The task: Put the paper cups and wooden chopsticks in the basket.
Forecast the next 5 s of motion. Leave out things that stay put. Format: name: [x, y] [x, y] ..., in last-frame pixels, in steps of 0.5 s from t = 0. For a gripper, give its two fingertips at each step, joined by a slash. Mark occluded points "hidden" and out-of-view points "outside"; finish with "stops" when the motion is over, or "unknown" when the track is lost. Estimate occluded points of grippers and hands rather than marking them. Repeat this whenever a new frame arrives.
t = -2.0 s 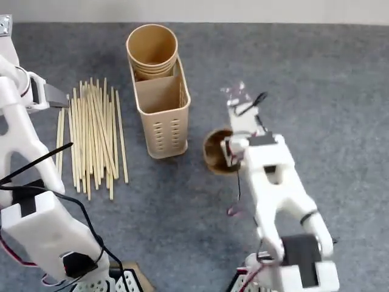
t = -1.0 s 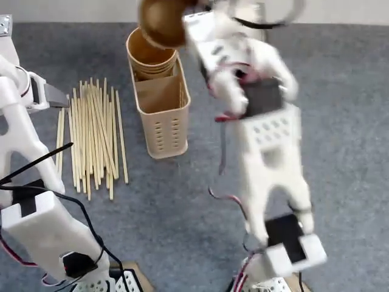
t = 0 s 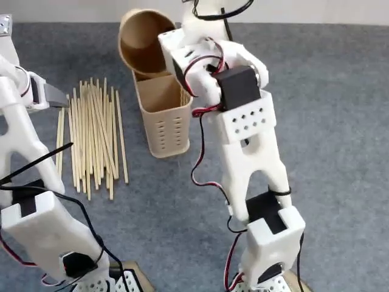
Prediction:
brown paper cup: [148, 43] [158, 46] [158, 44] [156, 41] [154, 45] [153, 49] [154, 49] [179, 69] [176, 75] [168, 73] [163, 77]
stack of paper cups: [151, 54] [153, 55] [153, 55] [153, 55] [153, 55] [153, 55] [154, 55] [178, 75] [175, 81] [167, 80] [162, 84]
beige plastic basket: [161, 103] [161, 103] [161, 103] [161, 103] [161, 103] [161, 103] [161, 103] [169, 123] [166, 130] [160, 129] [158, 130]
left gripper: [29, 113]/[69, 102] [29, 113]/[69, 102] [29, 113]/[69, 102] [51, 106]/[91, 99] [79, 93]/[120, 88] [106, 79]/[150, 78] [122, 100]/[162, 102] [141, 119]/[153, 123] [139, 123]/[150, 127] [131, 113]/[152, 118] [89, 112]/[119, 113]
right gripper: [176, 41]/[170, 44] [185, 44]/[179, 46] [184, 40]/[176, 43] [179, 26]/[157, 5] [204, 55]/[181, 46] [228, 84]/[205, 87] [250, 116]/[235, 119] [267, 123]/[254, 126] [267, 124]/[254, 127] [264, 130]/[252, 133] [269, 127]/[255, 129]

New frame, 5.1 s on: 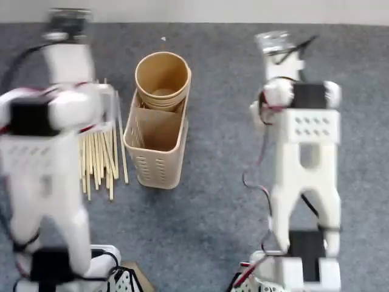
wooden chopstick: hidden [57, 161] [57, 161] [57, 161] [57, 161] [57, 161] [57, 161] [57, 156] [50, 120] [52, 63] [91, 54]
wooden chopstick: hidden [61, 146] [61, 146] [61, 146] [61, 146] [61, 146] [61, 146] [60, 144] [52, 110] [53, 52] [94, 43]
left gripper: [79, 113]/[111, 112] [44, 139]/[66, 137] [44, 148]/[63, 146] [65, 141]/[84, 139] [85, 131]/[103, 130] [65, 127]/[84, 122] [44, 142]/[63, 139] [49, 145]/[61, 144] [47, 118]/[53, 119] [48, 67]/[55, 68] [88, 47]/[98, 47]
right gripper: [270, 127]/[256, 128] [275, 176]/[261, 177] [279, 200]/[266, 201] [284, 206]/[271, 206] [292, 210]/[278, 210] [287, 210]/[274, 212] stops

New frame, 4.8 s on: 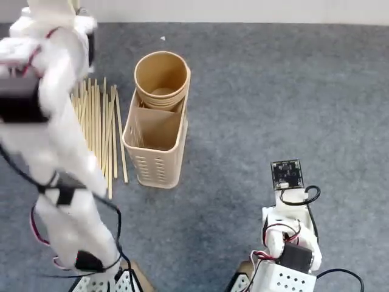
wooden chopstick: [70, 49] [123, 63] [157, 67] [158, 82] [140, 116] [138, 124] stops
wooden chopstick: [73, 38] [125, 51] [162, 56] [164, 69] [148, 117] [148, 128] stops
wooden chopstick: [69, 141] hidden [69, 141] [69, 141] hidden [69, 141] [69, 141] [68, 138] [66, 134] [54, 121] [43, 58]
wooden chopstick: [73, 145] hidden [73, 145] [73, 145] hidden [73, 145] [73, 145] [69, 143] [65, 141] [54, 124] [44, 61]
wooden chopstick: [79, 139] hidden [79, 139] [79, 139] hidden [79, 139] [79, 139] [74, 138] [68, 137] [64, 137] [64, 137]
left gripper: [68, 45]/[76, 45] [118, 49]/[132, 51] [155, 59]/[168, 60] [153, 74]/[167, 77] [119, 76]/[144, 78] [43, 78]/[75, 75] [50, 119]/[73, 117] [58, 134]/[74, 133] [61, 140]/[72, 140] [51, 126]/[56, 127] [40, 76]/[46, 76]

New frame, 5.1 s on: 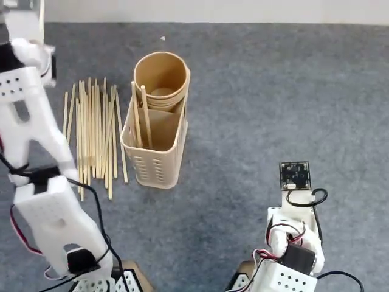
wooden chopstick: [41, 43] [77, 47] [113, 51] [150, 55] [145, 72] [143, 98] [142, 128] stops
wooden chopstick: [42, 46] [78, 50] [114, 54] [151, 57] [146, 74] [144, 97] [142, 125] stops
wooden chopstick: [64, 137] [64, 137] [64, 137] [64, 137] [64, 137] [64, 137] [64, 137] [64, 137] [64, 137] [62, 135] [54, 113]
wooden chopstick: [69, 130] [69, 130] [69, 130] [69, 130] [69, 130] [69, 130] [69, 130] [69, 130] [69, 129] [67, 125] [62, 118]
left gripper: [38, 64]/[44, 64] [75, 58]/[82, 59] [111, 53]/[120, 54] [148, 47]/[158, 49] [141, 70]/[152, 71] [93, 74]/[113, 73] [17, 67]/[53, 63] [34, 107]/[61, 103] [50, 138]/[68, 134] [57, 135]/[66, 134] [51, 116]/[56, 116]

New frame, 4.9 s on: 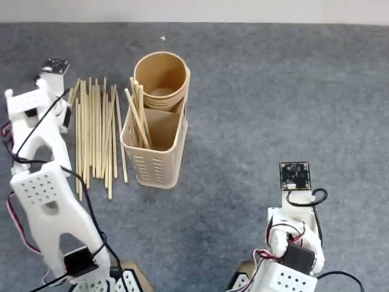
wooden chopstick: [60, 131] [28, 40] [87, 43] [136, 72] [155, 117] [164, 138] stops
wooden chopstick: [63, 122] [57, 103] hidden [52, 111] [52, 111] [52, 111] [52, 111] [52, 111] [51, 111] [51, 111] hidden
left gripper: [57, 129]/[63, 130] [26, 64]/[32, 64] [82, 55]/[91, 55] [131, 79]/[140, 80] [127, 86]/[151, 88] [63, 82]/[93, 81] [27, 102]/[49, 99] [33, 118]/[51, 118] [38, 118]/[51, 118] [44, 117]/[51, 119] [35, 99]/[41, 100]

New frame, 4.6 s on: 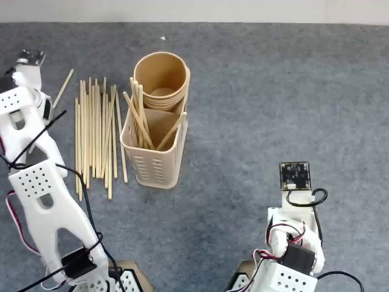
wooden chopstick: [51, 111] hidden hidden hidden [97, 82] [130, 84] [156, 149] [165, 151] stops
left gripper: [45, 117]/[50, 119] [33, 94]/[39, 96] [21, 72]/[28, 72] [9, 49]/[16, 49] [79, 82]/[88, 82] [126, 89]/[134, 90] [101, 84]/[119, 82] [61, 107]/[80, 106] [58, 119]/[74, 120] [64, 128]/[78, 130] [69, 137]/[81, 140]

